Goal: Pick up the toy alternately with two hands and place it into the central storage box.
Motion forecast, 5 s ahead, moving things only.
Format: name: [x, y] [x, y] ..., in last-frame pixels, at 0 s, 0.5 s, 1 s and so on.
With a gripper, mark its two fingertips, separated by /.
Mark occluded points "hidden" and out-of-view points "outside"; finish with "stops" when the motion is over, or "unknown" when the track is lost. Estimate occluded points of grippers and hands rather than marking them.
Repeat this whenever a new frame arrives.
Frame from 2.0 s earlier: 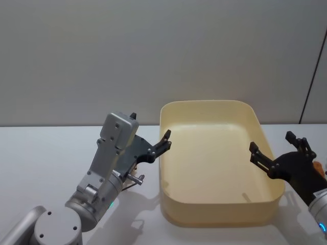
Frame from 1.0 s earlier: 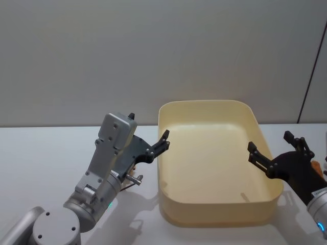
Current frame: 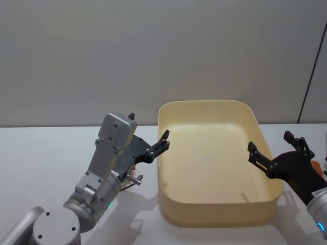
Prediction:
orange toy tiger: [315, 177] [315, 177] [315, 177] [315, 177] [315, 177] [315, 177] [315, 177] [309, 175] [297, 151] [285, 121] [263, 132]
right gripper: [251, 142]/[287, 132] [253, 144]/[290, 134] [284, 150]/[316, 140] [310, 162]/[326, 155] [314, 171]/[326, 164] [306, 174]/[326, 168] [299, 176]/[326, 171] [302, 177]/[320, 173] [294, 154]/[309, 150] [281, 126]/[297, 121] [280, 118]/[302, 113]

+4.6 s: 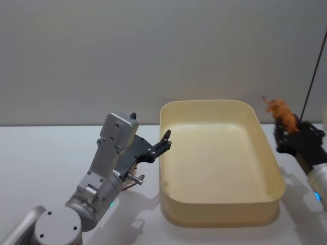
orange toy tiger: [282, 115] [259, 136] [236, 156] [222, 168] stops
black toy panther: hidden hidden hidden hidden [326, 168] [326, 168] hidden hidden [326, 158] [302, 145] [271, 128]
right gripper: [279, 120]/[295, 115] [280, 117]/[304, 112] [281, 115]/[313, 109] [281, 113]/[319, 107] outside outside outside outside [325, 165]/[326, 160] [299, 149]/[306, 144] [267, 129]/[279, 123]

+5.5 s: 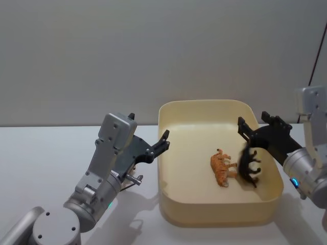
yellow toy animal: [128, 165] [128, 165] [128, 165] [128, 165] [128, 165] [128, 165] [128, 165] [129, 163] [131, 161] [132, 159] [135, 134]
left gripper: [132, 114]/[168, 131] [132, 114]/[168, 131] [135, 115]/[170, 132] [127, 128]/[162, 144] [120, 140]/[154, 155] [119, 145]/[152, 158] [114, 150]/[146, 162] [117, 152]/[143, 161] [121, 152]/[141, 159] [126, 153]/[138, 158] [128, 128]/[141, 134]
right gripper: [240, 118]/[264, 112] [254, 106]/[290, 101] [284, 96]/[321, 94] [288, 94]/[324, 93] [293, 92]/[326, 92] stops

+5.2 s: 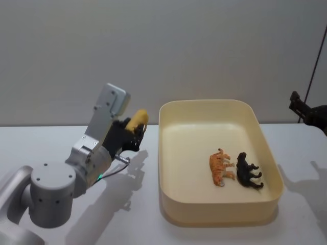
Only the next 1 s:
yellow toy animal: [136, 124] [157, 112] [182, 114]
left gripper: [129, 118]/[142, 125] [151, 106]/[163, 114] [176, 107]/[188, 116]

